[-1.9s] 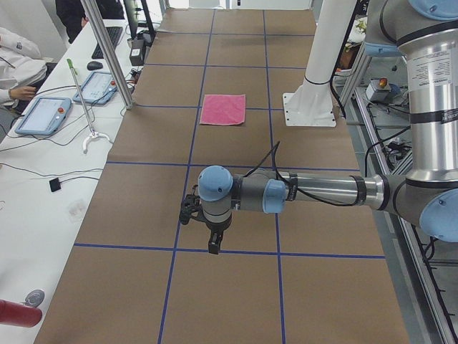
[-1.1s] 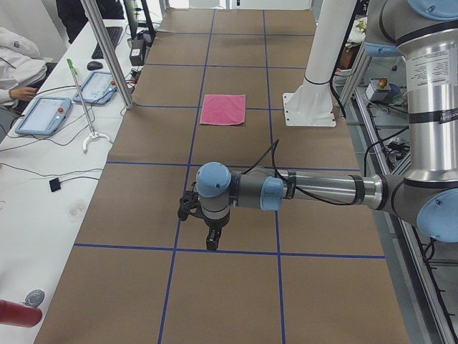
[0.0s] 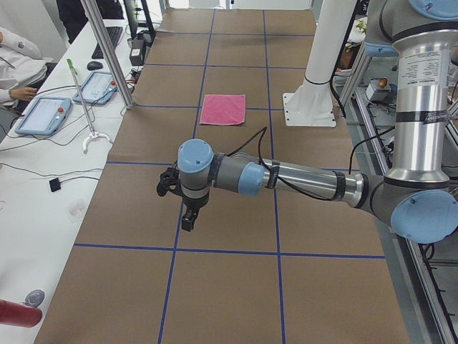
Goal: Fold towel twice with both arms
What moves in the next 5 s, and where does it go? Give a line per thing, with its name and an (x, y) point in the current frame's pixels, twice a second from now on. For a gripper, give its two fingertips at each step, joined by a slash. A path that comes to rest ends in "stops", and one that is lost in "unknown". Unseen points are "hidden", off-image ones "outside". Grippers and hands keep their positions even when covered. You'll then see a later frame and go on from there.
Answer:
robot's left gripper: (174, 210)/(188, 189) (168, 192)/(184, 174) (187, 166)/(196, 148) (203, 146)/(206, 128) (215, 137)/(214, 120) (228, 126)/(224, 109) (240, 121)/(235, 106) (241, 122)/(238, 113) (241, 123)/(239, 114) (242, 123)/(239, 115) (242, 126)/(240, 119)
robot's right gripper: (232, 4)/outside (230, 3)/outside (227, 11)/(225, 7) (224, 26)/(226, 24) (225, 39)/(230, 38) (228, 52)/(235, 53) (232, 62)/(240, 64) (233, 65)/(241, 67) stops

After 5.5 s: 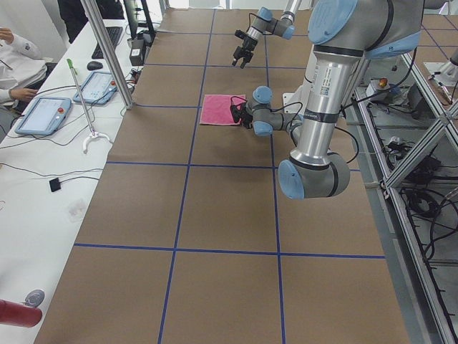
robot's left gripper: (242, 124)/(241, 123) (241, 122)/(241, 122) (241, 120)/(241, 120) (241, 120)/(241, 120) (241, 120)/(241, 120) (241, 121)/(241, 121) (241, 121)/(241, 121) (241, 121)/(241, 121) (241, 121)/(241, 121) (242, 118)/(242, 117) (243, 110)/(243, 110)
robot's right gripper: (234, 66)/(241, 68) (234, 72)/(242, 73) (235, 83)/(243, 83) (240, 91)/(247, 91) (242, 94)/(248, 93) (243, 94)/(248, 94) (243, 95)/(248, 94) (243, 96)/(247, 96) (243, 96)/(246, 96) (243, 93)/(243, 93) (245, 84)/(245, 84)

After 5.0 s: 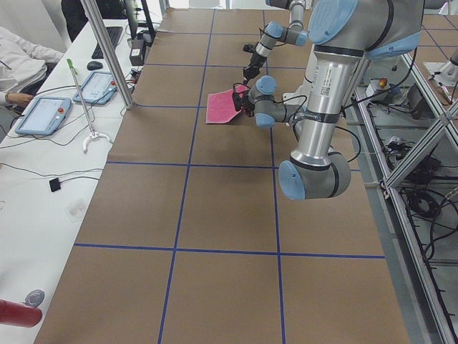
robot's left gripper: (243, 110)/(243, 110) (243, 106)/(243, 106) (239, 108)/(239, 108) (231, 108)/(231, 108) (226, 110)/(226, 110) (222, 110)/(222, 110) (219, 111)/(219, 111) (219, 114)/(219, 114) (217, 115)/(217, 114) (216, 120)/(213, 106) (219, 120)/(216, 105)
robot's right gripper: (245, 84)/(245, 84) (247, 82)/(247, 82) (239, 84)/(239, 84) (233, 83)/(233, 83) (228, 83)/(228, 83) (224, 84)/(224, 84) (222, 84)/(222, 84) (221, 84)/(221, 84) (218, 85)/(218, 85) (209, 80)/(216, 80) (206, 75)/(215, 72)

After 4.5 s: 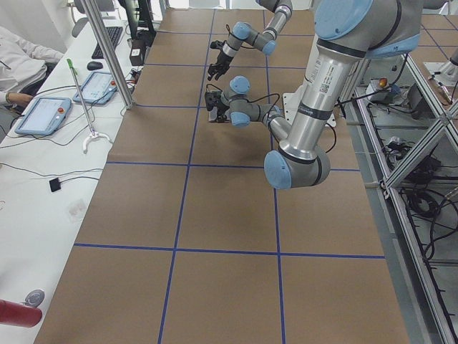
pink and grey towel: (220, 106) (220, 106) (220, 106) (220, 106) (220, 106) (220, 106) (220, 106) (220, 106) (220, 106) (219, 108) (217, 115)
robot's left gripper: (216, 120)/(213, 106) (219, 120)/(216, 105) (224, 122)/(220, 106) (230, 121)/(225, 109) (231, 122)/(226, 112) (231, 122)/(226, 113) (229, 122)/(226, 115) (229, 122)/(226, 115) (229, 121)/(227, 117) stops
robot's right gripper: (210, 80)/(216, 80) (206, 75)/(215, 73) (204, 64)/(211, 58) (204, 60)/(210, 54) stops

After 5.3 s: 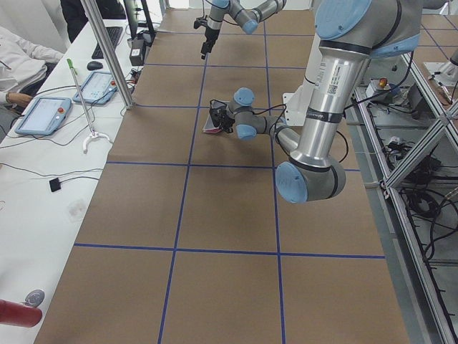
pink and grey towel: (215, 119) (209, 136) (209, 139) (212, 134) (216, 127) (218, 125) (218, 125) (218, 125) (218, 125) hidden hidden
robot's left gripper: (221, 127)/(221, 127) (211, 142)/(211, 142) (209, 140)/(209, 139) (218, 126)/(218, 125) (224, 113)/(224, 113) (225, 112)/(225, 112) (225, 115)/(224, 108) (223, 117)/(223, 102) (208, 128)/(213, 114) (187, 162)/(198, 147) (181, 201)/(195, 182)
robot's right gripper: (204, 59)/(210, 53) (204, 59)/(210, 53) (204, 59)/(210, 53) (204, 59)/(210, 53) (204, 59)/(210, 53) (204, 58)/(210, 52) (205, 59)/(210, 52) (202, 53)/(207, 47) (203, 32)/(205, 25) (213, 8)/(213, 0) outside

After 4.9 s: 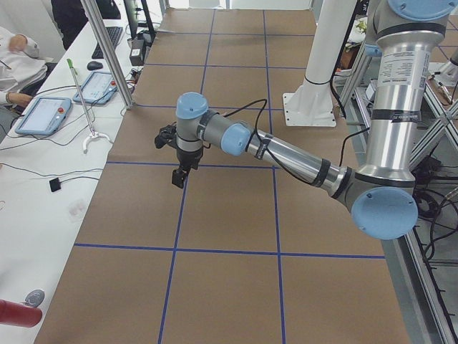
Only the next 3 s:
robot's left gripper: (180, 188)/(194, 171) (195, 229)/(206, 207) (204, 239)/(213, 215) (213, 238)/(221, 213) (219, 241)/(225, 216) stops

